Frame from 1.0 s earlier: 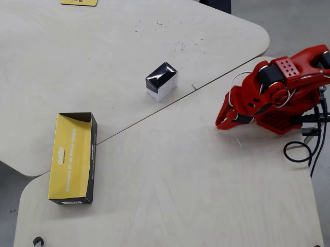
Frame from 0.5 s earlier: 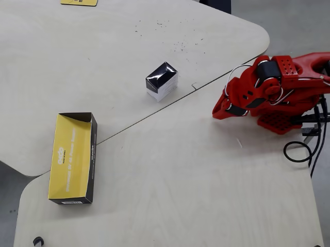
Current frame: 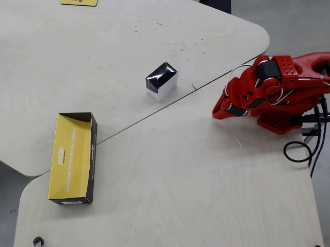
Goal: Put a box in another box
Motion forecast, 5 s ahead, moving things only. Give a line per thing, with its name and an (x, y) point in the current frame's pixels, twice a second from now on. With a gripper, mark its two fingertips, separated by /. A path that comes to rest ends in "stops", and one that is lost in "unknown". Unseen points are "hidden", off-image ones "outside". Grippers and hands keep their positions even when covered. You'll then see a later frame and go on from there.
gripper: (213, 115)/(213, 115) (213, 115)/(213, 115) (213, 115)/(213, 115) (213, 115)/(213, 115) (213, 115)/(213, 115) (213, 116)/(213, 116) (199, 115)/(197, 123) (177, 84)/(160, 86) (173, 78)/(147, 63) (177, 78)/(156, 61) (169, 87)/(149, 71)

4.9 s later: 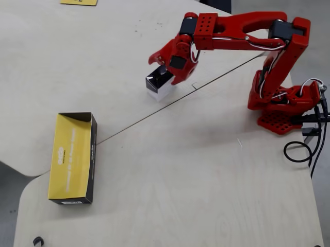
small black and white box: (162, 82) (161, 84) (133, 78) (100, 128) (79, 156) (74, 147) (75, 151) (76, 155) (77, 157) stops
gripper: (171, 84)/(150, 67) (167, 91)/(155, 83) (140, 81)/(124, 77) (107, 133)/(91, 132) (86, 161)/(72, 166) (81, 147)/(67, 150) (95, 140)/(65, 148) (171, 103)/(160, 119) (201, 111)/(201, 113) (200, 109)/(200, 109) (214, 110)/(214, 110)

